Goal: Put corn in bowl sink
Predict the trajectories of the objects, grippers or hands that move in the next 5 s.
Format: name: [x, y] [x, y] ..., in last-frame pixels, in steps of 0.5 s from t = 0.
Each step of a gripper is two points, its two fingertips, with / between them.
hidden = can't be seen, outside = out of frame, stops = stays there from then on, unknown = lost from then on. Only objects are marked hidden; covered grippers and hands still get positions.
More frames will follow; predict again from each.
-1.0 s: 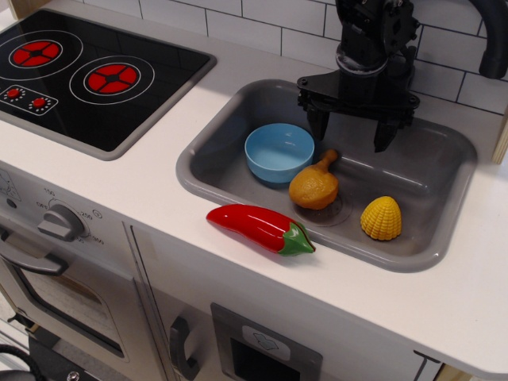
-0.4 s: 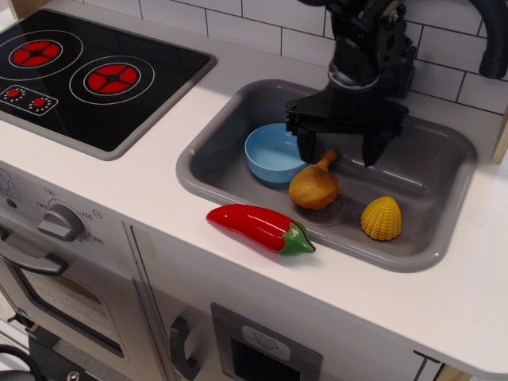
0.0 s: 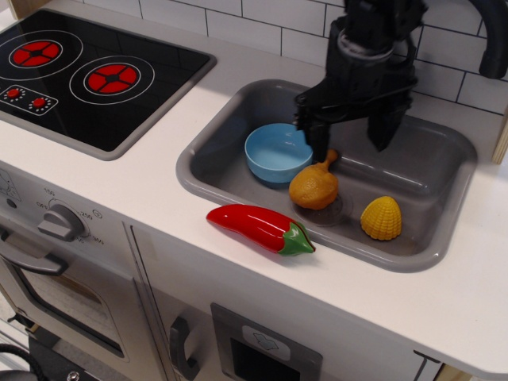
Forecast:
yellow toy corn: [381, 218] [381, 218] [381, 218] [381, 218] [382, 218] [400, 198] [354, 159] [319, 136] [283, 113] [272, 144] [276, 153]
black robot gripper: [320, 161]/[380, 150] [351, 195]/[399, 170] [374, 231]/[413, 198] [383, 235]/[411, 209] [386, 233]/[407, 212] [402, 211]/[427, 191] [352, 169]/[379, 150] [317, 146]/[343, 127] [281, 123]/[306, 105] [276, 133]/[306, 111] [268, 141]/[308, 115]

